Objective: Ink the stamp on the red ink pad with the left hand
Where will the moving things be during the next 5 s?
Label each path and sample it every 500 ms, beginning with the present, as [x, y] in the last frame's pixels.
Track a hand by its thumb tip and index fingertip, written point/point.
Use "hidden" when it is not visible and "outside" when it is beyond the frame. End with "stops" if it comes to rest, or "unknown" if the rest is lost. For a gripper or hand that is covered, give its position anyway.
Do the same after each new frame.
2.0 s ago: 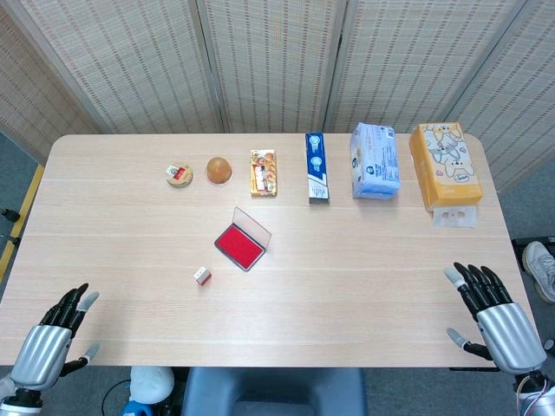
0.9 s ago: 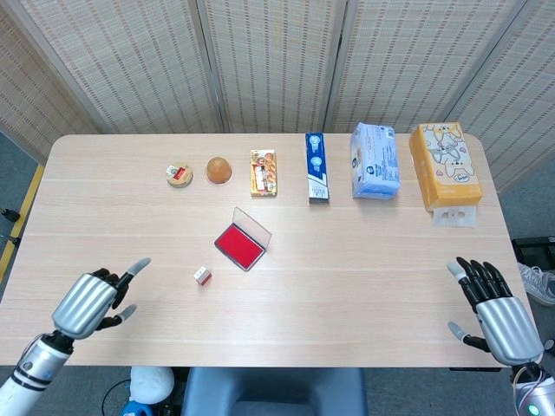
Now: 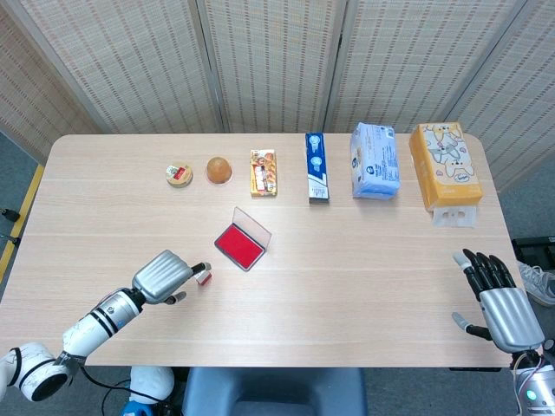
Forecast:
small white and red stamp: [202, 276] [202, 276] [202, 276] [202, 276] [202, 276] [202, 276] [202, 276] [202, 277] [200, 278] [202, 273] [214, 261]
left robot hand: [185, 294]/[210, 267] [194, 290]/[219, 264] [192, 286]/[222, 261] [190, 285]/[217, 263] [191, 285]/[215, 266] [192, 284]/[211, 269] [191, 284]/[210, 269] [191, 283]/[208, 269] [190, 284]/[205, 271] [192, 277]/[206, 263] [206, 266]/[219, 250]
right robot hand: [454, 314]/[454, 254] [455, 310]/[459, 250] [458, 307]/[462, 248] [459, 307]/[464, 247] [459, 307]/[463, 247] [459, 307]/[464, 247] [460, 306]/[465, 246] [460, 307]/[464, 246] [459, 308]/[463, 247] [459, 306]/[463, 246] [462, 302]/[468, 242]

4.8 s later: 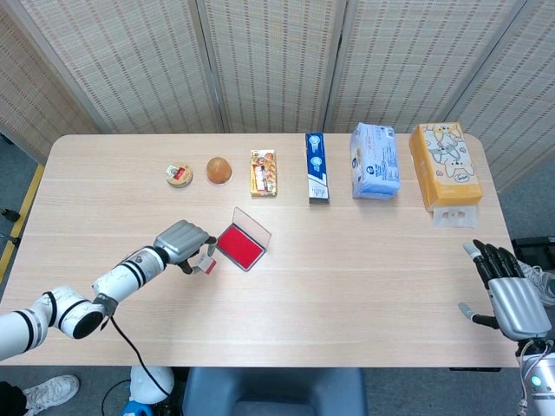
small white and red stamp: [206, 264] [226, 256] [229, 247] [232, 242] [238, 244] [241, 245] [241, 246] [241, 248] [241, 249] [237, 250] [223, 252]
left robot hand: [198, 270]/[210, 254] [218, 261]/[232, 245] [222, 253]/[234, 239] [226, 248]/[237, 235] [232, 251]/[245, 237] [235, 251]/[247, 238] [235, 252]/[247, 239] [235, 254]/[247, 241] [234, 255]/[247, 241] [230, 256]/[243, 241] [217, 258]/[229, 243]
right robot hand: [460, 303]/[464, 244] [467, 300]/[473, 239] [471, 297]/[481, 236] [476, 295]/[488, 234] [480, 296]/[493, 235] [482, 295]/[496, 233] [483, 295]/[497, 234] [483, 296]/[497, 234] [482, 296]/[496, 234] [479, 298]/[493, 236] [475, 302]/[487, 239]

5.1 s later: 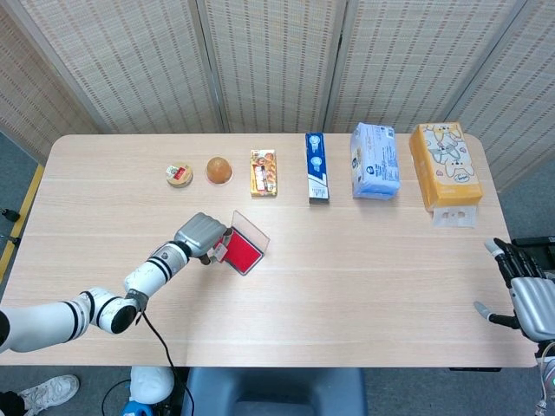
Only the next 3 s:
small white and red stamp: [219, 252] [213, 260] [215, 265] [214, 267] [213, 267] [217, 264] [217, 264]
left robot hand: [213, 258]/[225, 244] [206, 267]/[218, 251] [207, 271]/[218, 255] [205, 273]/[217, 258] [204, 275]/[217, 257] [199, 276]/[218, 242] [199, 268]/[207, 221]

